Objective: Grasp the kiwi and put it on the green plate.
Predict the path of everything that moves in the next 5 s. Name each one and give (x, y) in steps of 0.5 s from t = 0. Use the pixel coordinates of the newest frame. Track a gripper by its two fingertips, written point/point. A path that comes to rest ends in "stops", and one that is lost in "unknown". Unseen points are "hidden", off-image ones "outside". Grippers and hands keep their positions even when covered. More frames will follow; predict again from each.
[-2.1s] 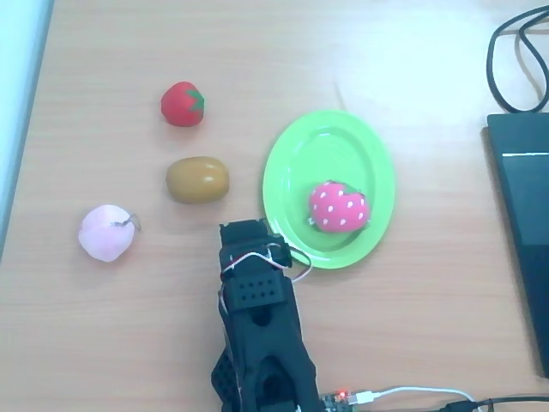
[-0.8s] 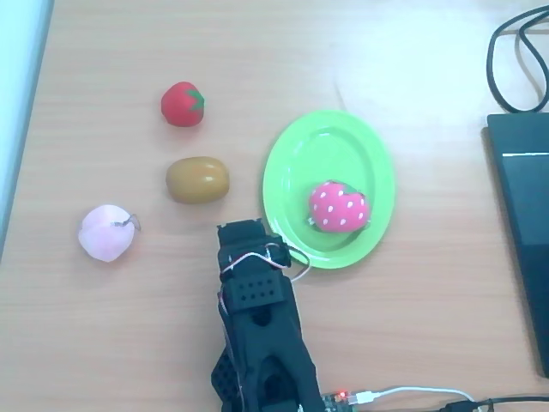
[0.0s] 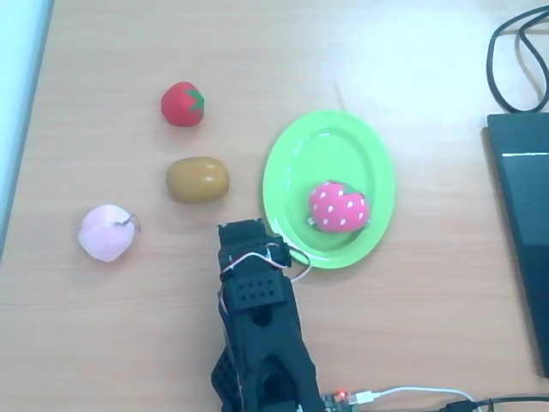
gripper: (248, 263)/(248, 263) (246, 261)/(246, 261) (240, 253)/(240, 253) (240, 248)/(240, 248) (236, 239)/(236, 239) (230, 216)/(230, 196) (220, 210)/(219, 161) (215, 215)/(215, 165) (209, 207)/(209, 157) (207, 206)/(208, 157) (207, 203)/(209, 161)

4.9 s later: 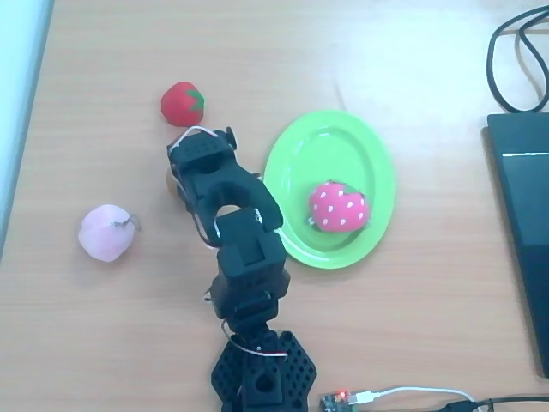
brown kiwi: (197, 180) (196, 178) (196, 170) (237, 163) (279, 156) (316, 152) (326, 150) (330, 157) (331, 156) (326, 156) (326, 156)
gripper: (207, 204)/(209, 159) (205, 200)/(207, 162) (206, 193)/(208, 154) (231, 179)/(236, 138) (276, 171)/(292, 132) (308, 172)/(331, 137) (318, 171)/(342, 138) (317, 180)/(341, 149) (315, 174)/(342, 139) (302, 170)/(330, 129) (267, 171)/(283, 137)

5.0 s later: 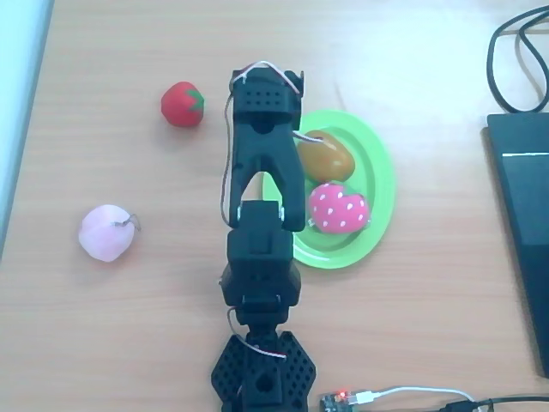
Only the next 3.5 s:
gripper: (267, 171)/(283, 137) (247, 160)/(247, 160) (229, 172)/(229, 172) (231, 198)/(231, 197) (240, 209)/(240, 208) (252, 238)/(252, 238) (249, 260)/(249, 260) (249, 260)/(249, 260)

